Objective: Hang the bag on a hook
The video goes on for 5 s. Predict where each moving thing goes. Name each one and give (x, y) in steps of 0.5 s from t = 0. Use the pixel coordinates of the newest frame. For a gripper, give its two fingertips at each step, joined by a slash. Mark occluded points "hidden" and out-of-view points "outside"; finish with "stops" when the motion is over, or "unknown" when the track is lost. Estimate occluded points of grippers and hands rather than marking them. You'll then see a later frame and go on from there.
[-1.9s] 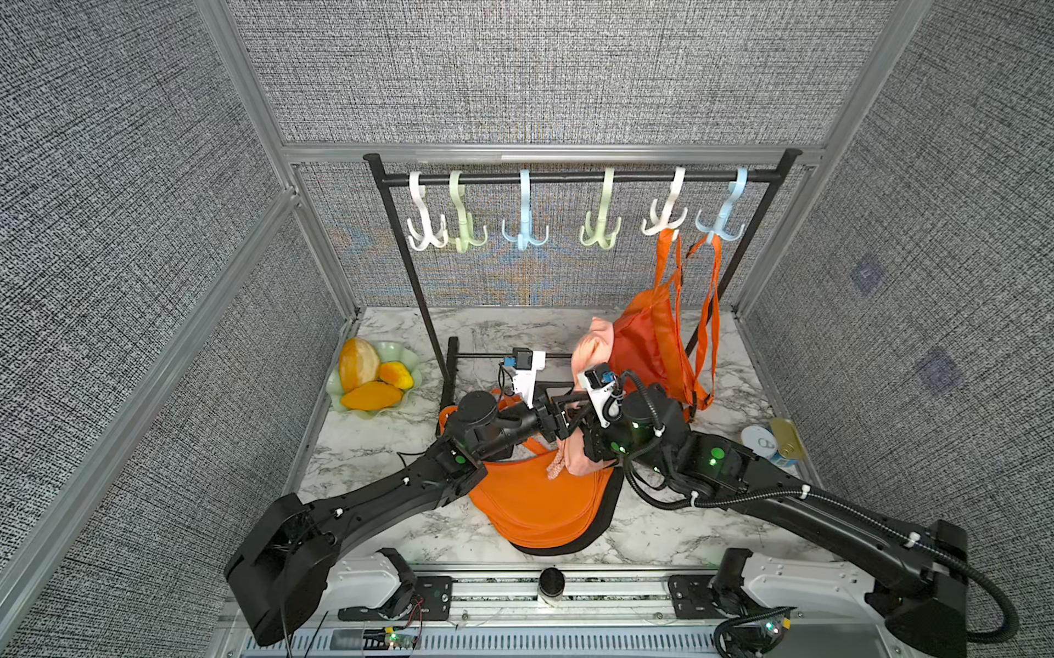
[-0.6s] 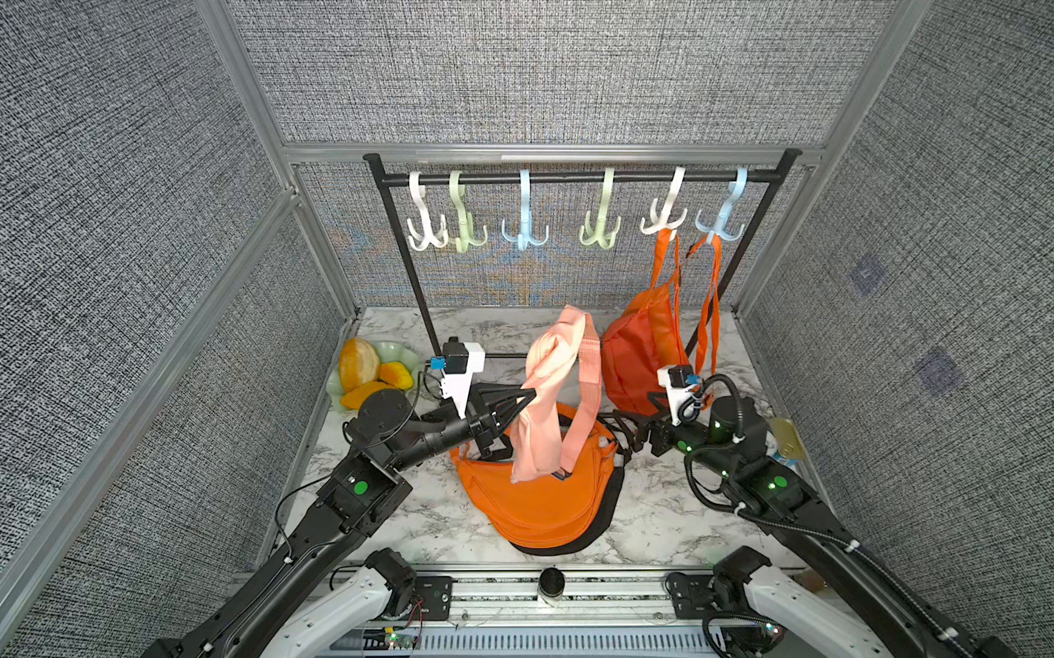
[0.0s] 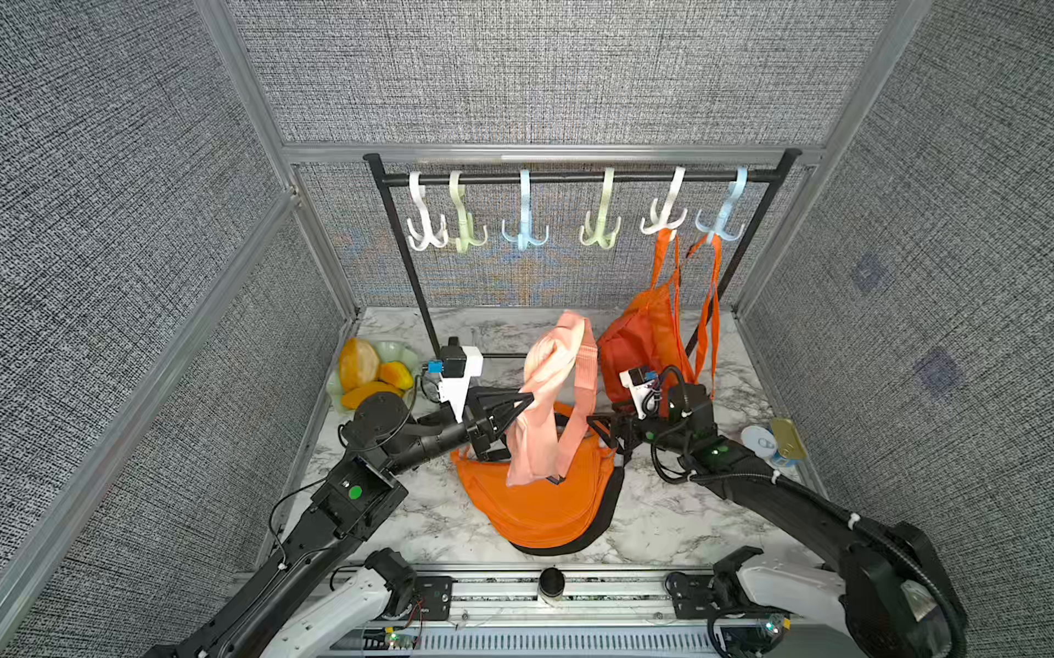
pink sling bag: (545, 403) (541, 402) (531, 388) (541, 364) (552, 353) (558, 350) (562, 352) (562, 361) (557, 362) (560, 354) (567, 367)
left gripper: (534, 395)/(534, 400) (527, 395)/(527, 400) (501, 394)/(503, 399) (507, 383)/(510, 388) (519, 378)/(523, 383) (529, 377)/(532, 382) (534, 379)/(537, 384) stops
right gripper: (588, 418)/(613, 411) (578, 393)/(597, 388) (610, 340)/(615, 338) (638, 281)/(642, 278) (635, 244)/(640, 242) (626, 232)/(631, 231) (620, 239)/(625, 236) (621, 255)/(626, 251) (621, 255)/(626, 251) (619, 243)/(624, 239) (620, 267)/(625, 264)

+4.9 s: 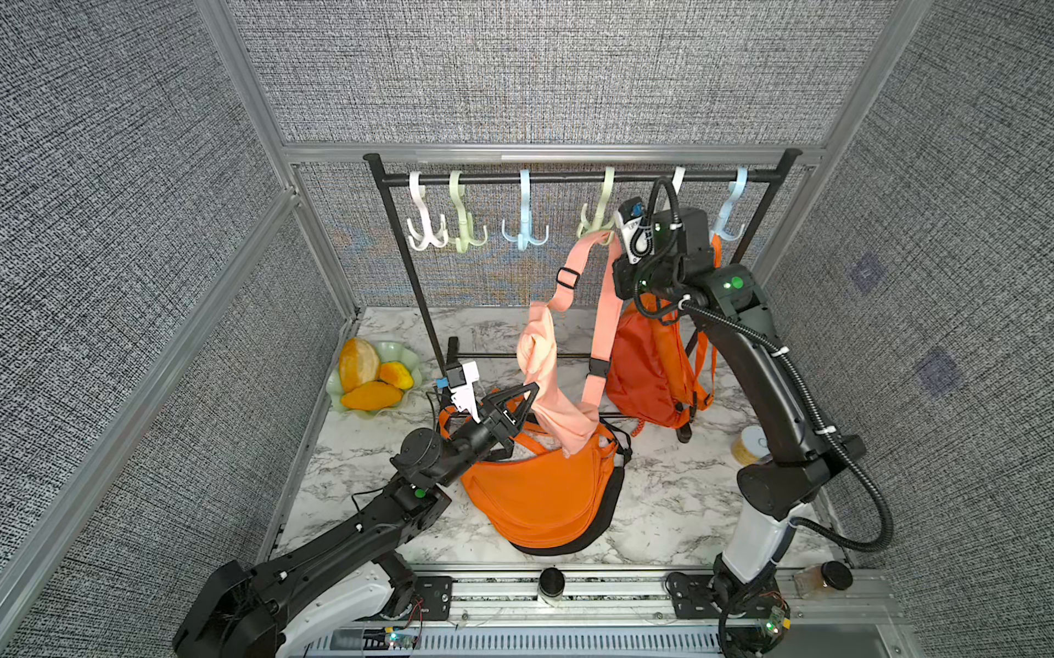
pink sling bag: (563, 365) (577, 373) (601, 372) (593, 351) stops
orange crescent bag: (535, 484) (535, 484) (535, 484) (535, 483) (533, 482) (532, 481) (534, 473) (543, 437) (553, 393) (563, 354) (566, 351)
pale green hook: (599, 211) (620, 215) (633, 212) stops
left gripper: (535, 383)/(538, 388) (543, 386)/(546, 391) (529, 376)/(548, 381) (496, 376)/(519, 380) (461, 399)/(475, 403) (445, 399)/(456, 407) (439, 394)/(449, 410) (463, 394)/(478, 411) (497, 395)/(518, 410) (531, 396)/(560, 410) (566, 404)/(588, 413)
right gripper: (614, 263)/(619, 260) (637, 277)/(642, 274) (656, 294)/(670, 292) (628, 326)/(649, 324) (546, 398)/(566, 382) (477, 450)/(496, 436) (451, 477)/(467, 471) (486, 455)/(498, 452) (537, 418)/(545, 415) (580, 387)/(585, 383) (577, 384)/(582, 380)

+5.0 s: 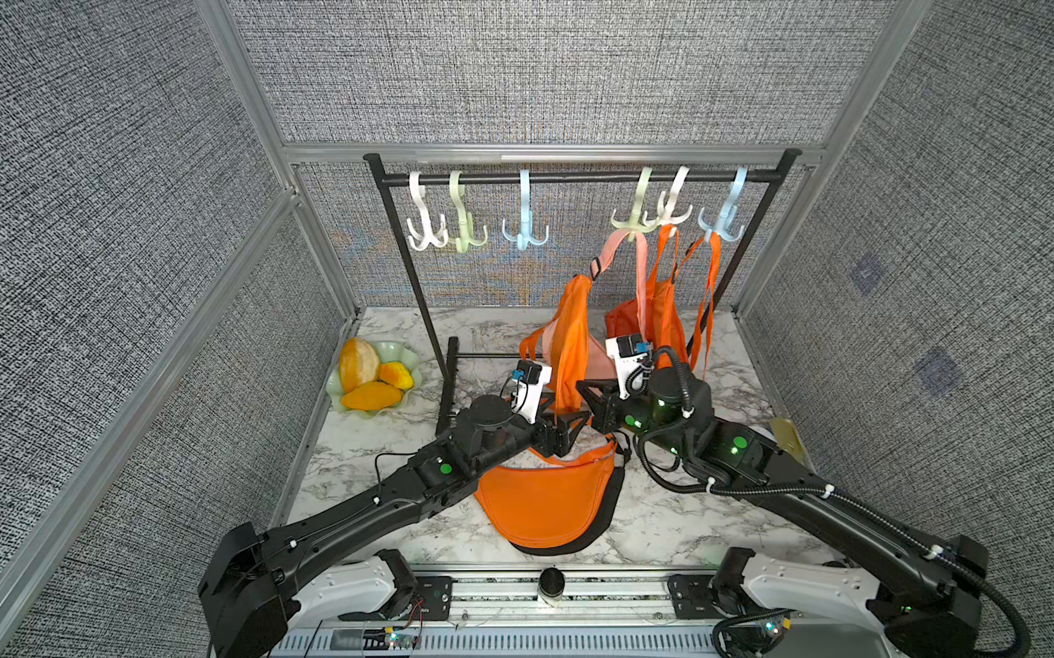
orange crescent bag: (567, 350) (568, 354) (555, 362) (538, 375) (570, 424) (584, 437) (581, 434) (572, 429) (539, 401) (507, 372) (486, 347)
left gripper: (568, 405)/(590, 413) (567, 400)/(575, 405) (545, 400)/(550, 405) (512, 423)/(514, 428) (524, 464)/(524, 469) (534, 477)/(534, 483) (530, 479)/(530, 486) (523, 476)/(523, 482) (501, 451)/(503, 457) (479, 427)/(483, 433) (469, 405)/(474, 408)
right gripper: (576, 383)/(581, 380) (571, 385)/(576, 382) (565, 382)/(586, 373) (613, 387)/(649, 368) (637, 388)/(682, 364) (614, 392)/(654, 373) (617, 373)/(641, 362) (621, 349)/(629, 346) (598, 308)/(605, 305) (575, 267)/(581, 264) (552, 239)/(557, 235)

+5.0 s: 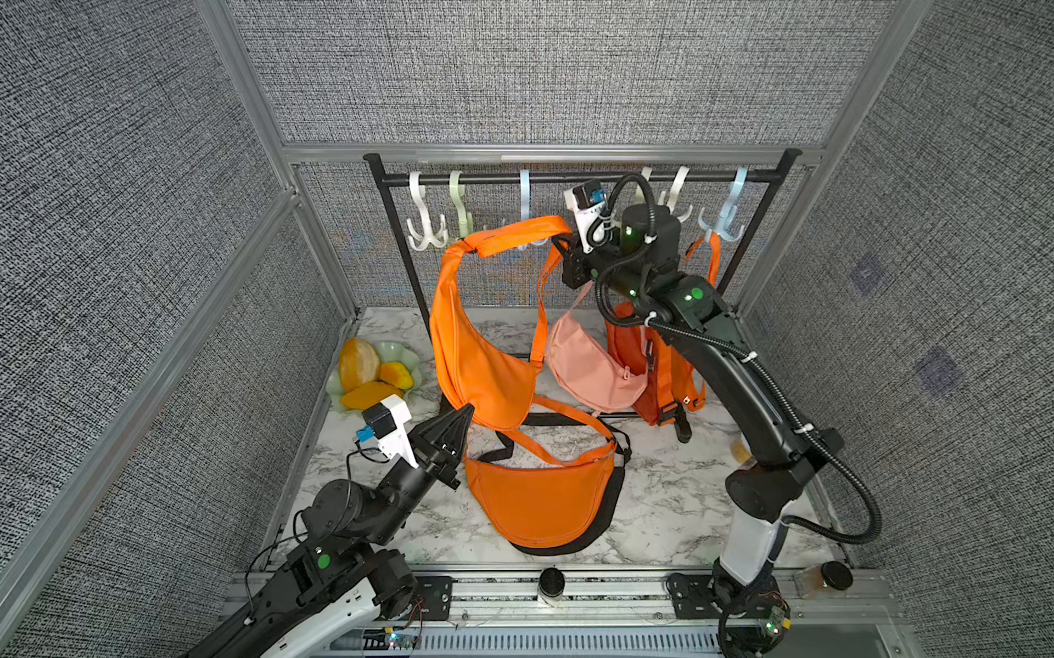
orange crescent bag: (486, 347) (492, 342) (501, 334) (516, 354) (529, 373) (533, 376) (524, 349) (531, 306) (519, 351) (529, 325) (525, 334)
left gripper: (469, 405)/(474, 408) (479, 395)/(484, 400) (492, 385)/(497, 390) (507, 401)/(511, 406) (517, 413)/(520, 418) (519, 414)/(522, 419) (503, 410)/(517, 412) (488, 403)/(512, 408) (447, 374)/(465, 390) (428, 319)/(442, 321) (421, 295)/(432, 293)
right gripper: (552, 239)/(557, 235) (545, 240)/(550, 237) (535, 248)/(540, 245) (535, 265)/(540, 262) (540, 281)/(545, 278) (553, 300)/(565, 292) (567, 316)/(588, 308) (551, 356)/(574, 348) (535, 407)/(559, 396) (546, 433)/(573, 423) (564, 440)/(593, 433)

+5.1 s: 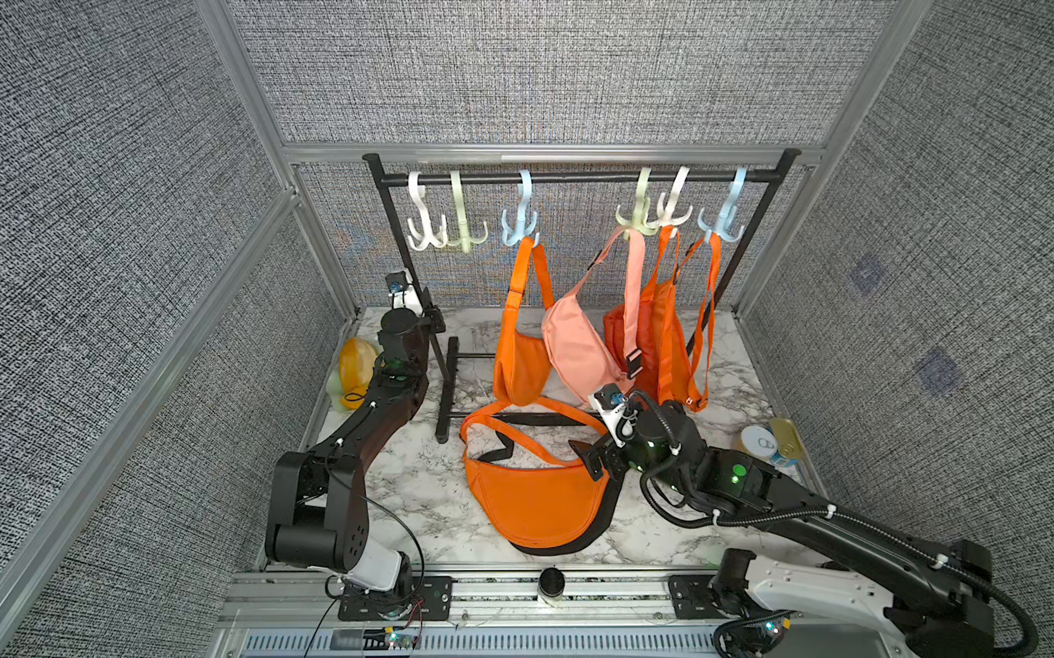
pink sling bag: (588, 337) (588, 350) stops
orange crescent bag: (540, 492) (539, 492) (537, 493) (537, 493) (537, 493) (537, 491) (539, 485) (556, 454) (580, 418) (602, 398) (617, 421)
black hanging rack: (576, 283) (573, 285) (560, 294) stops
left gripper: (420, 293)/(430, 291) (415, 295)/(425, 295) (403, 311)/(413, 309) (398, 319)/(411, 312) (393, 327)/(410, 316) (385, 337)/(406, 323) (373, 349)/(397, 334) (402, 357)/(429, 350) (461, 373)/(492, 380) (525, 386)/(560, 405) (604, 391)/(640, 421)
right gripper: (568, 441)/(598, 434) (570, 443)/(600, 437) (567, 449)/(596, 443) (530, 455)/(557, 445) (491, 459)/(515, 445) (463, 466)/(483, 456) (448, 477)/(462, 475) (491, 456)/(502, 454) (576, 417)/(584, 415) (640, 387)/(647, 385) (651, 381)/(659, 378)

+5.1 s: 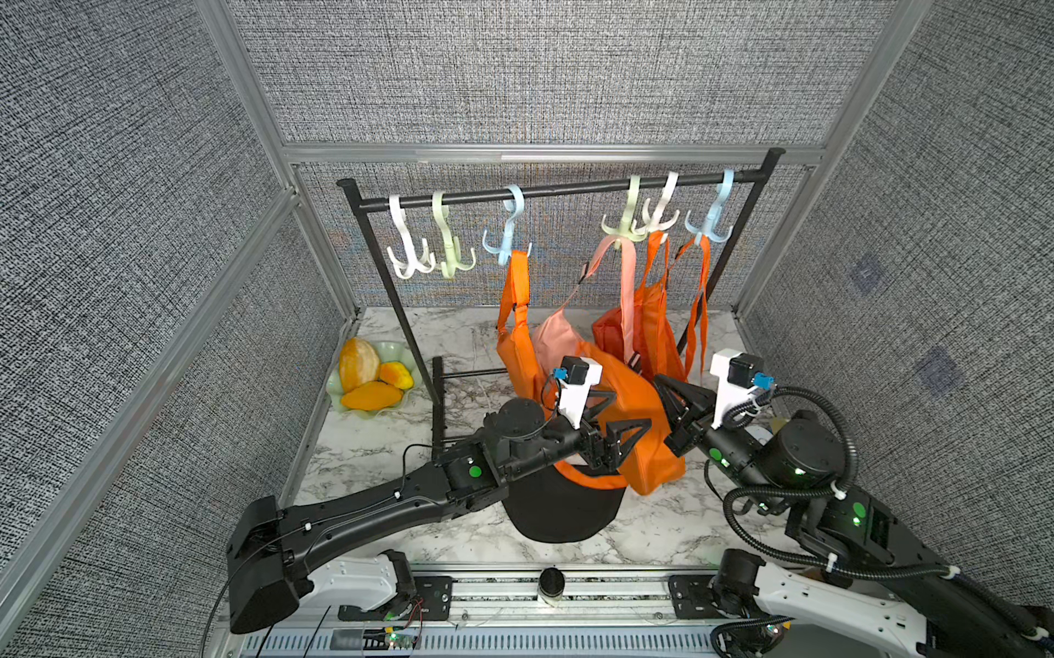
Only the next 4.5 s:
orange crescent bag: (619, 424) (627, 469) (598, 490) (596, 492) (596, 492) (590, 485) (603, 436) (599, 436) (601, 425) (603, 415)
left gripper: (614, 392)/(651, 423) (599, 395)/(634, 421) (532, 378)/(568, 387) (505, 392)/(537, 394) (483, 410)/(511, 405) (487, 405)/(514, 400) (542, 410)/(555, 415) (590, 405)/(604, 411) (585, 403)/(594, 410) (580, 402)/(583, 409)
right gripper: (652, 380)/(660, 377) (662, 383)/(685, 377) (602, 463)/(630, 455) (563, 477)/(586, 466) (529, 485)/(545, 470) (555, 449)/(562, 444) (626, 426)/(632, 423) (603, 429)/(609, 424) (631, 427)/(653, 416) (659, 424)/(696, 408)

